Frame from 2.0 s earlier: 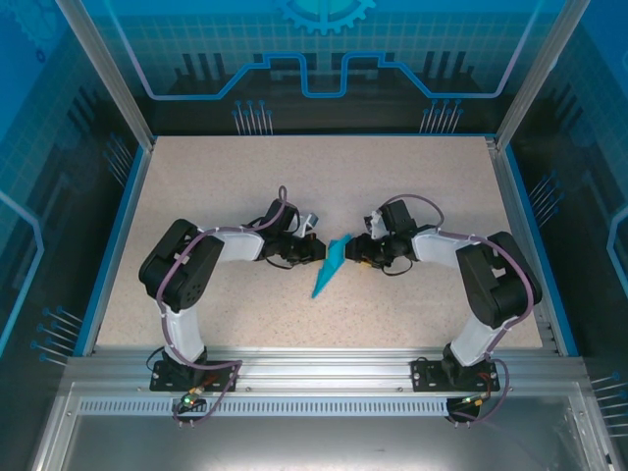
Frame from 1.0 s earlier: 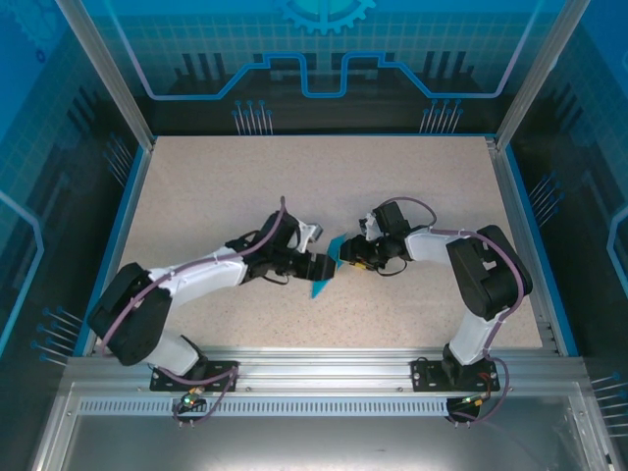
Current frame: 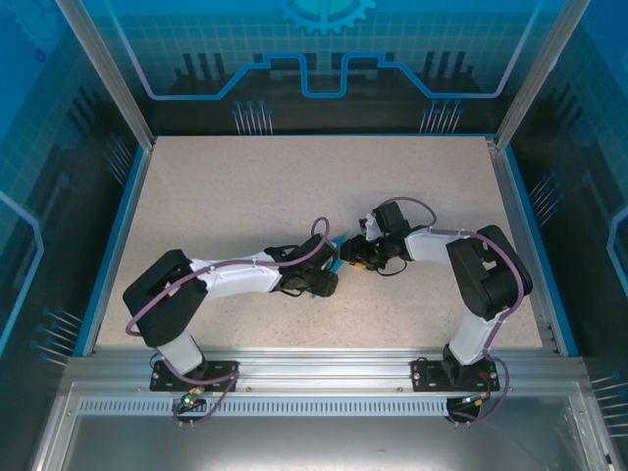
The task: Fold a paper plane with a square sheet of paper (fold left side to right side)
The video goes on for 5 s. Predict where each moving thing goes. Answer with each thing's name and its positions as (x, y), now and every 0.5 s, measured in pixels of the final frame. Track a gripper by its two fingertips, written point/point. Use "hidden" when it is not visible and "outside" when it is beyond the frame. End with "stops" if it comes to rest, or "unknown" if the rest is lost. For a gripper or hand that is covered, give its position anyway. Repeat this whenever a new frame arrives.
robot's left gripper: (316, 279)/(330, 284) (320, 283)/(326, 286) (326, 287)/(330, 288) (332, 288)/(335, 290) (327, 283)/(344, 290) (331, 283)/(348, 291) (332, 287)/(341, 292) (332, 287)/(341, 292) (335, 289)/(340, 292) stops
robot's right gripper: (340, 258)/(350, 262) (343, 258)/(353, 263) (356, 256)/(366, 261) (351, 258)/(360, 263) (350, 263)/(358, 268) stops

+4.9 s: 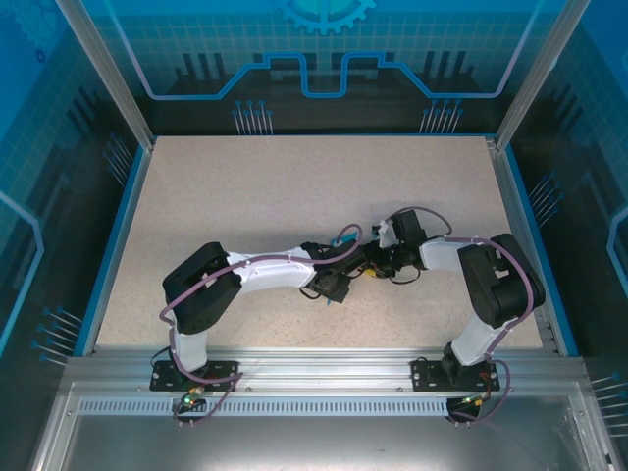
robot's left gripper: (330, 288)/(336, 291) (335, 289)/(339, 291) (335, 290)/(338, 291) (337, 290)/(339, 291) (337, 290)/(341, 291) (330, 286)/(344, 289) (329, 276)/(344, 279) (332, 293)/(344, 295) (336, 293)/(345, 294) stops

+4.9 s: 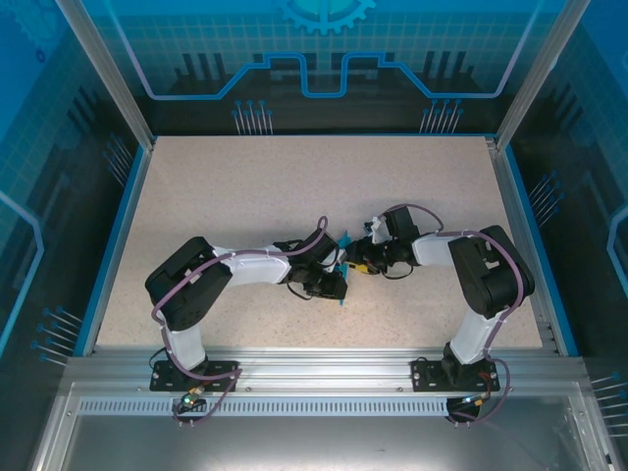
robot's left gripper: (339, 296)/(343, 296) (340, 296)/(343, 296) (338, 293)/(348, 294) (321, 264)/(333, 262) (332, 257)/(341, 256) stops
robot's right gripper: (341, 260)/(350, 265) (342, 260)/(350, 266) (342, 260)/(350, 266) (342, 260)/(350, 266) (342, 260)/(350, 266) (342, 261)/(350, 266) (342, 261)/(350, 266) (351, 259)/(359, 265) (344, 269)/(347, 271) (335, 276)/(339, 279) (337, 278)/(340, 280)

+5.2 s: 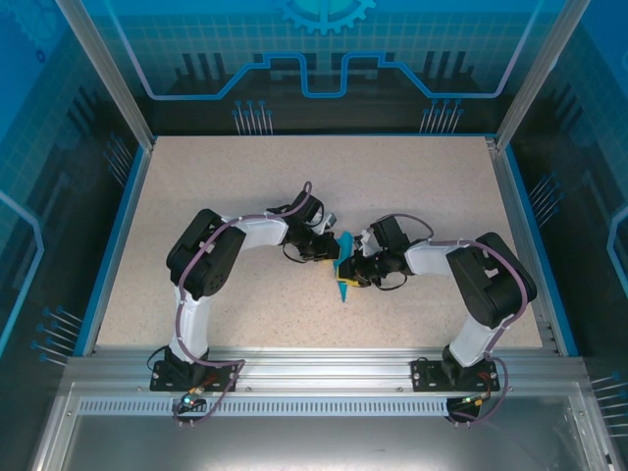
robot's right gripper: (337, 278)/(341, 280) (338, 280)/(342, 282) (337, 277)/(342, 279) (336, 285)/(340, 287) (334, 290)/(339, 292) (334, 291)/(338, 293) (333, 292)/(338, 294) (333, 297)/(338, 298) (347, 284)/(352, 286) (354, 244)/(355, 245) (345, 243)/(346, 243)

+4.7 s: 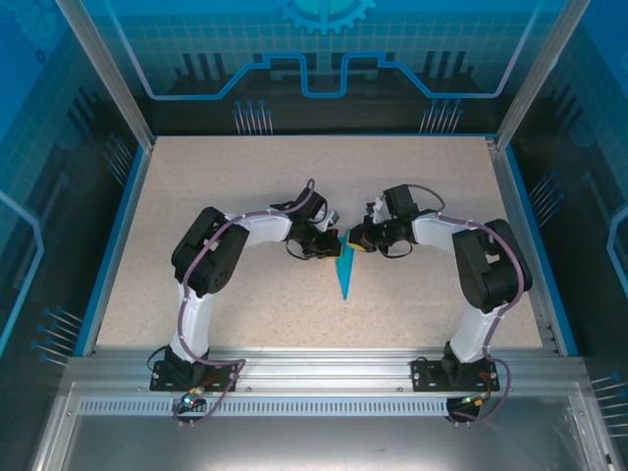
robot's left gripper: (338, 256)/(339, 256) (340, 256)/(340, 256) (339, 256)/(341, 256) (330, 254)/(340, 253) (342, 270)/(352, 271) (341, 281)/(349, 283) (339, 286)/(343, 286) stops
robot's right gripper: (347, 243)/(348, 243) (344, 244)/(345, 245) (347, 249)/(348, 250) (346, 250)/(347, 251) (346, 250)/(347, 251) (346, 250)/(347, 251) (346, 249)/(347, 249) (351, 230)/(352, 230) (361, 226)/(361, 226) (344, 263)/(344, 263) (342, 265)/(342, 265)

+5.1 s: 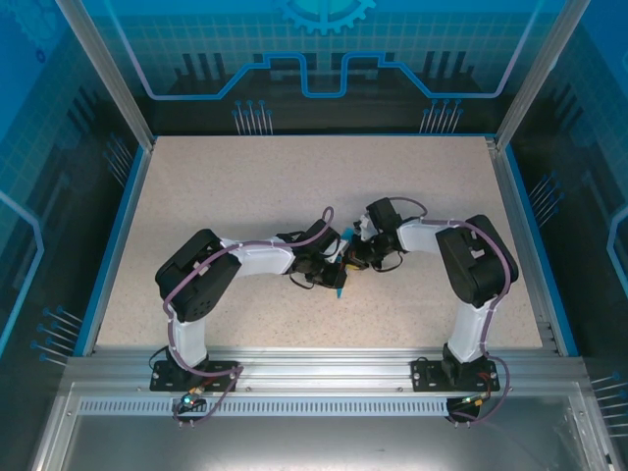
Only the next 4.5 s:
robot's left gripper: (340, 285)/(342, 285) (341, 285)/(341, 285) (341, 282)/(342, 282) (337, 284)/(343, 286) (346, 271)/(349, 272) (343, 281)/(345, 282) (342, 291)/(344, 292) (333, 307)/(338, 309) (298, 259)/(321, 263) (279, 257)/(311, 260)
robot's right gripper: (342, 264)/(342, 264) (345, 246)/(345, 246) (346, 240)/(346, 240) (349, 232)/(349, 232) (349, 231)/(349, 231) (349, 231)/(349, 231) (348, 233)/(348, 233) (349, 225)/(351, 226) (339, 226)/(357, 227) (348, 255)/(350, 254)

